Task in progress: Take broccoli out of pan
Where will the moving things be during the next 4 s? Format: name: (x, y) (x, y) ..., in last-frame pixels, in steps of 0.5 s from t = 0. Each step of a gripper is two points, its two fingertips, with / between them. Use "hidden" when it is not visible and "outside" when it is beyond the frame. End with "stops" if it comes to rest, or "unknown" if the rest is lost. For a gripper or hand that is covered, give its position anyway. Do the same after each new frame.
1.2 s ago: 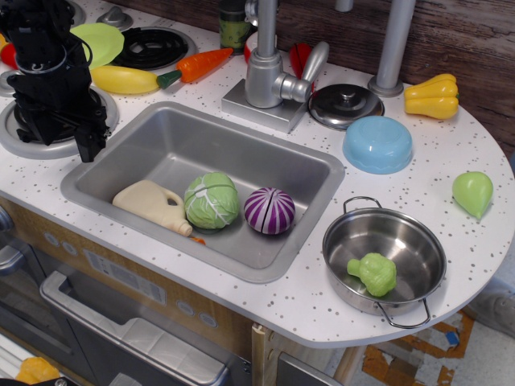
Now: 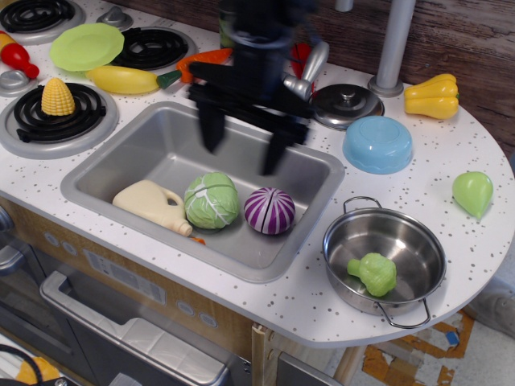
green toy broccoli: (373, 273) (373, 273) (373, 273) (374, 268) (376, 240) (379, 212) (384, 194) (391, 190) (396, 187)
black robot gripper: (211, 151)/(269, 174) (322, 224)/(389, 249) (356, 265)/(421, 289) (342, 256)/(401, 279) (346, 235)/(401, 256) (349, 213)/(400, 234) (355, 196)/(404, 217) (365, 187)/(413, 208) (370, 181)/(418, 203)

